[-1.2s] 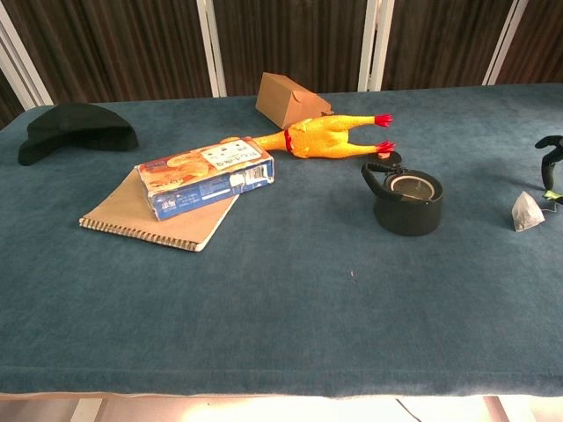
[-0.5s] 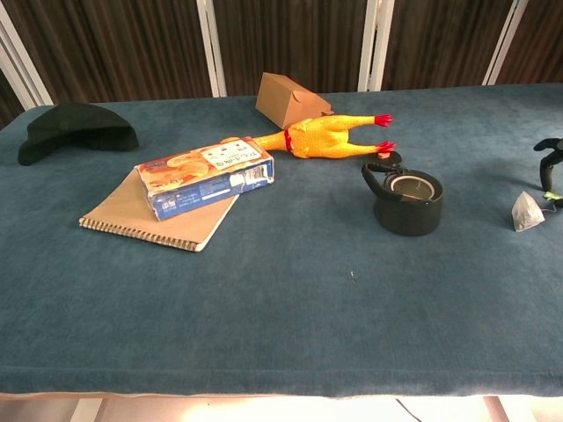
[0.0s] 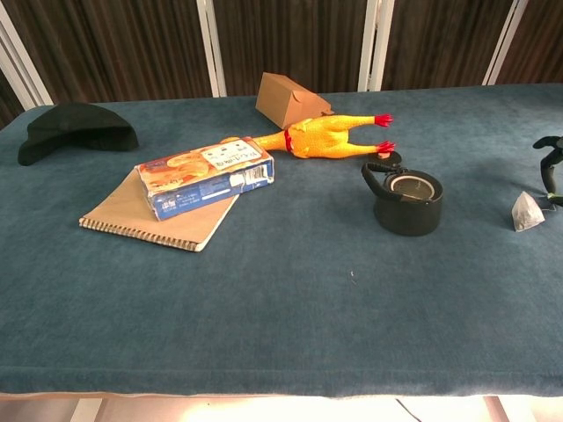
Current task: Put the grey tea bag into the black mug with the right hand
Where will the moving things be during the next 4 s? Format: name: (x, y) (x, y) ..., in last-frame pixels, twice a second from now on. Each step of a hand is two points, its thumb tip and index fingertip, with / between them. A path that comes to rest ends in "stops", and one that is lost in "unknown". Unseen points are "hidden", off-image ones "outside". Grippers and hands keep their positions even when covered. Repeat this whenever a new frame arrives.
grey tea bag: (527, 213) (527, 213) (514, 199) (416, 155) (415, 165) (412, 184) (410, 195) stops
right robot hand: (549, 197)/(552, 193) (541, 168)/(540, 162) (519, 107)/(520, 101) (473, 48)/(472, 41) (444, 63)/(442, 57) (449, 99)/(446, 90) (467, 139)/(458, 126) (486, 165)/(467, 147) outside

